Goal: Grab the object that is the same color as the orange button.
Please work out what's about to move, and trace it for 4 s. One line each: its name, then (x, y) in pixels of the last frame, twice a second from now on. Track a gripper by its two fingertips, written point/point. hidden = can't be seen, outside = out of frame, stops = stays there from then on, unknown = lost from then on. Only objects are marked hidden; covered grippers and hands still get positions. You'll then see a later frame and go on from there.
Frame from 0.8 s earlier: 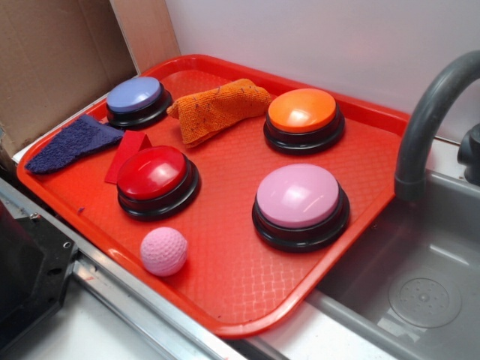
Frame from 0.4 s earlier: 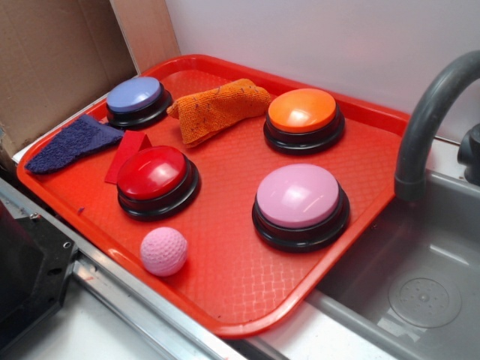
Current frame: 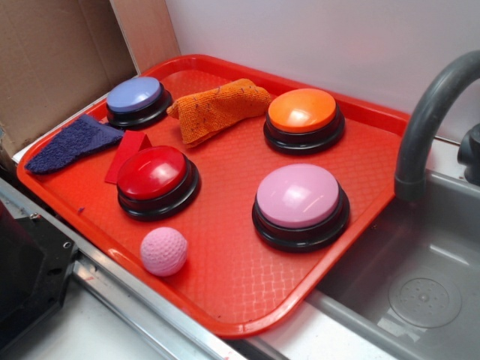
orange cloth: (217, 110) (217, 110) (217, 110) (217, 111) (218, 113) (218, 113) (217, 112) (212, 113) (205, 99)
robot's right gripper: outside outside/(163, 3) (166, 46)/(202, 63) (180, 83)/(213, 102) (187, 94)/(220, 113) (193, 80)/(226, 100) (192, 97)/(225, 118) (185, 121)/(209, 136) (187, 113)/(200, 121)

